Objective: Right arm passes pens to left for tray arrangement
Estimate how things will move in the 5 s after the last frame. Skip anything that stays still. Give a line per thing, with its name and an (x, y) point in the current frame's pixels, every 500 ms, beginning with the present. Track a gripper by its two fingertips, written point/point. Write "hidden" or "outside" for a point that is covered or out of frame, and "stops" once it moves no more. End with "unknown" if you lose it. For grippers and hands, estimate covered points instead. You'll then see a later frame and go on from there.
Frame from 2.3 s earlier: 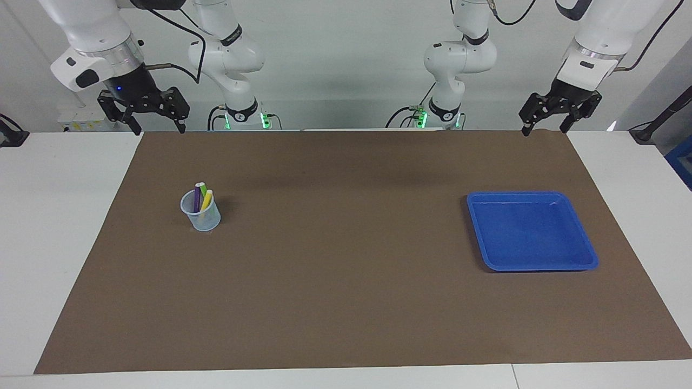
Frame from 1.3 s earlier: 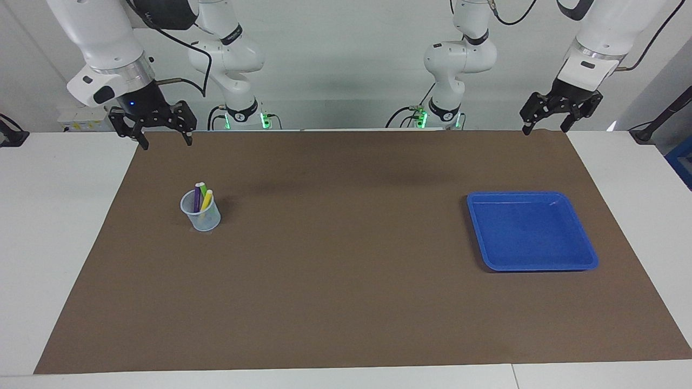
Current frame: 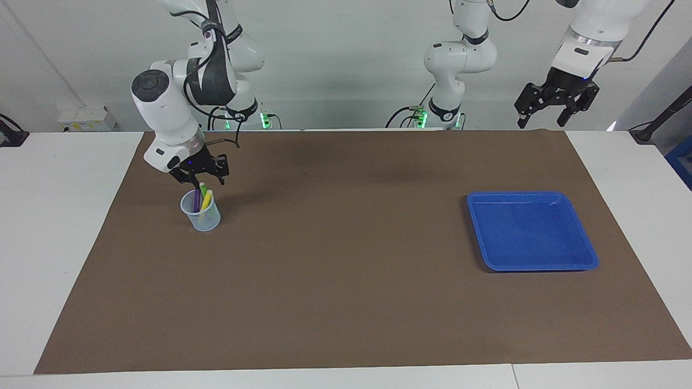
yellow pen: (203, 209) (203, 209) (203, 209) (203, 209) (201, 209) (190, 204) (184, 193) (208, 175) (262, 151) (309, 132) (334, 120)
robot's left gripper: (523, 124)/(560, 122) (487, 118)/(517, 116) (436, 113)/(449, 105) (402, 126)/(405, 111) (386, 136)/(386, 120) (387, 137)/(386, 121) (389, 139)/(385, 120) (391, 141)/(385, 121) (389, 139)/(382, 118) (369, 135)/(360, 116) (353, 138)/(345, 118)
robot's right gripper: (199, 188)/(222, 184) (201, 194)/(220, 191) (203, 195)/(220, 192) (205, 195)/(215, 194) (200, 194)/(207, 193) (179, 186)/(186, 185) (175, 174)/(181, 173) (197, 155)/(204, 153) (261, 130)/(267, 128) (304, 115)/(310, 112) (325, 103)/(330, 100)

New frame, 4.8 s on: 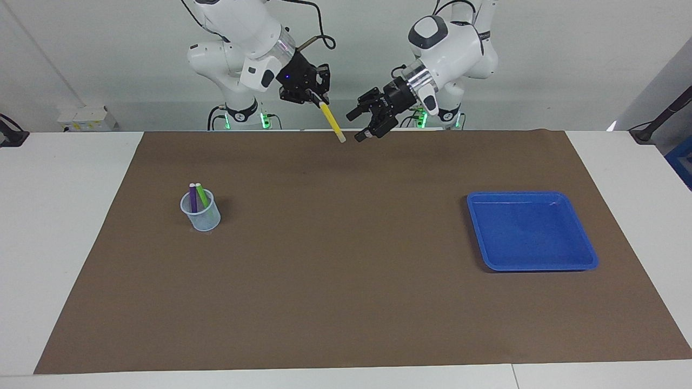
yellow pen: (332, 122) (337, 118) (336, 118) (337, 118) (337, 118) (337, 116) (346, 114) (362, 113) (396, 124) (458, 146) (481, 173)
robot's left gripper: (356, 138)/(348, 118) (344, 133)/(336, 113) (334, 130)/(330, 114) (337, 130)/(333, 117) (333, 125)/(333, 120) (334, 123)/(333, 118) (334, 121)/(334, 117) (357, 118)/(360, 116) (394, 130)/(399, 129) (455, 147)/(460, 147) (478, 180)/(484, 180)
robot's right gripper: (322, 105)/(327, 103) (327, 101)/(333, 98) (327, 101)/(333, 98) (327, 101)/(332, 98) (327, 101)/(331, 99) (326, 101)/(333, 97) (295, 113)/(327, 102) (238, 135)/(273, 127) (178, 158)/(213, 148) (167, 162)/(195, 162) (172, 175)/(188, 182)

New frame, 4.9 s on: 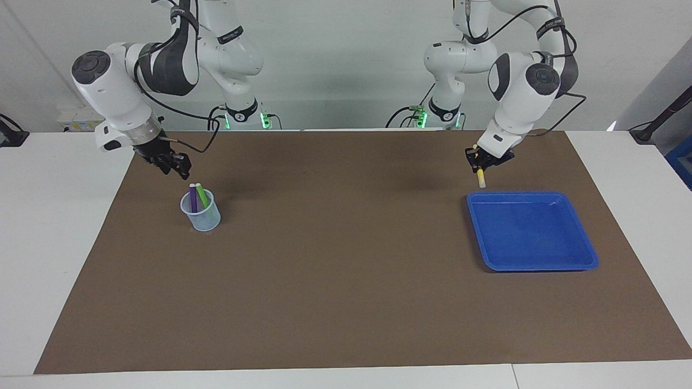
yellow pen: (479, 168) (491, 201) (497, 219) (498, 226) stops
robot's left gripper: (477, 175)/(482, 174) (488, 203)/(494, 203) (492, 223)/(498, 223) (493, 229)/(500, 229) (482, 229)/(505, 228) (486, 225)/(512, 223) (477, 219)/(500, 210) (454, 191)/(476, 182) (453, 170)/(471, 159) (442, 164)/(457, 151) (440, 157)/(454, 144)
robot's right gripper: (170, 173)/(187, 179) (178, 186)/(190, 193) (184, 188)/(193, 194) (187, 187)/(196, 193) (189, 186)/(200, 194) (195, 183)/(207, 191) (186, 183)/(199, 189) (194, 181)/(206, 185) (205, 189)/(215, 192) stops

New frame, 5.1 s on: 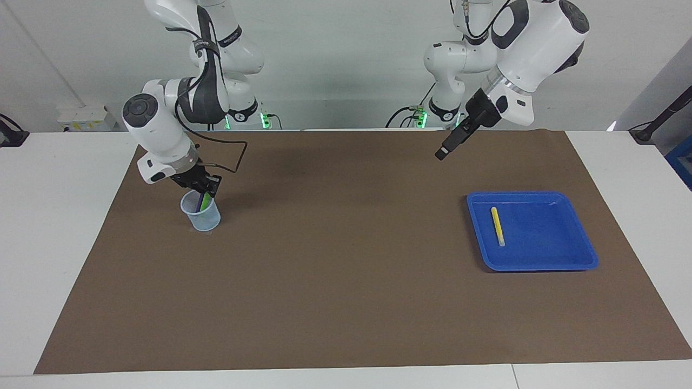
green pen: (203, 206) (204, 206) (205, 206) (207, 203) (204, 186) (254, 164) (316, 156) (350, 148) (360, 141) stops
robot's left gripper: (439, 157)/(453, 144) (439, 157)/(452, 144) (439, 156)/(452, 143) (438, 155)/(452, 142) (436, 154)/(450, 141) (430, 150)/(438, 135) (410, 136)/(413, 120) (398, 141)/(398, 122) (379, 143)/(380, 124) (368, 147)/(369, 128) (364, 148)/(363, 129)
robot's right gripper: (205, 193)/(214, 195) (204, 193)/(216, 195) (207, 192)/(213, 193) (207, 187)/(213, 188) (197, 170)/(204, 170) (244, 147)/(251, 146) (313, 137)/(319, 134) (342, 131)/(348, 128) (350, 124)/(356, 121) stops

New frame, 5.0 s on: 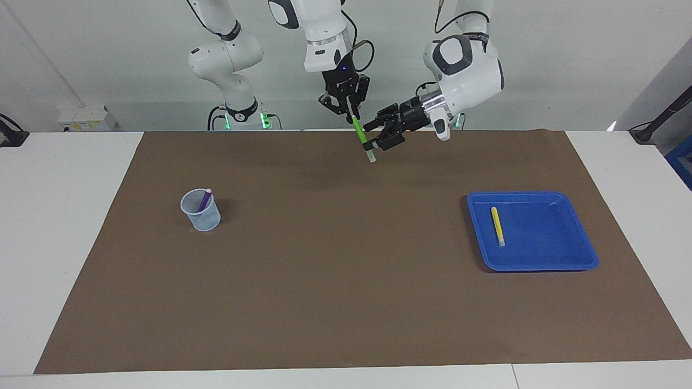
green pen: (362, 138) (362, 138) (362, 138) (358, 136) (358, 136) (358, 136) (363, 140) (383, 150) (422, 159) (473, 164) (503, 180)
robot's left gripper: (364, 148)/(363, 130) (362, 147)/(360, 131) (360, 146)/(359, 135) (355, 141)/(354, 137) (354, 140)/(354, 137) (354, 140)/(354, 136) (358, 143)/(359, 140) (377, 155)/(380, 152) (414, 160)/(419, 158) (474, 166)/(480, 165) (508, 179)/(514, 178)
robot's right gripper: (351, 123)/(357, 119) (351, 123)/(357, 119) (351, 123)/(357, 120) (350, 124)/(356, 121) (347, 126)/(358, 119) (316, 131)/(347, 116) (242, 155)/(277, 140) (216, 161)/(242, 158) (214, 178)/(230, 186) (205, 184)/(220, 193) (203, 185)/(215, 194)

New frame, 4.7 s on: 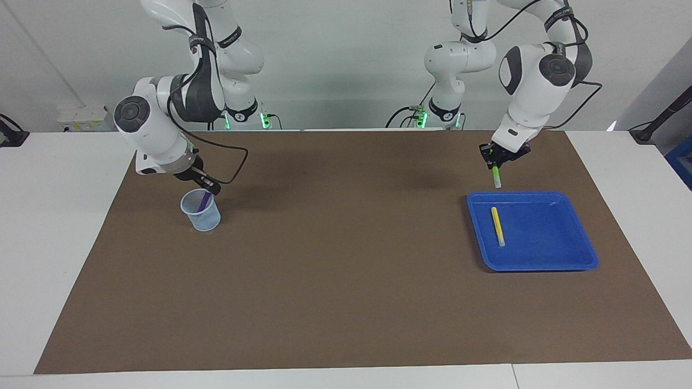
green pen: (494, 166) (511, 192) (522, 217) (526, 230) stops
purple pen: (201, 207) (201, 207) (201, 207) (196, 194) (220, 179) (269, 167) (325, 160) (361, 156) (373, 158) (374, 166) (374, 168)
robot's left gripper: (494, 167)/(500, 167) (513, 192)/(518, 191) (517, 216)/(522, 216) (522, 231)/(528, 230) (516, 233)/(536, 231) (513, 231)/(539, 227) (488, 211)/(509, 202) (440, 181)/(450, 172) (414, 167)/(418, 157) (382, 163)/(383, 153) (373, 164)/(372, 154)
robot's right gripper: (203, 183)/(217, 193) (204, 186)/(215, 194) (208, 189)/(212, 191) (202, 180)/(207, 183) (199, 156)/(205, 157) (269, 143)/(275, 143) (327, 137)/(333, 136) (356, 134)/(362, 132) (366, 140)/(372, 138) (365, 148)/(371, 146) (364, 150)/(370, 147)

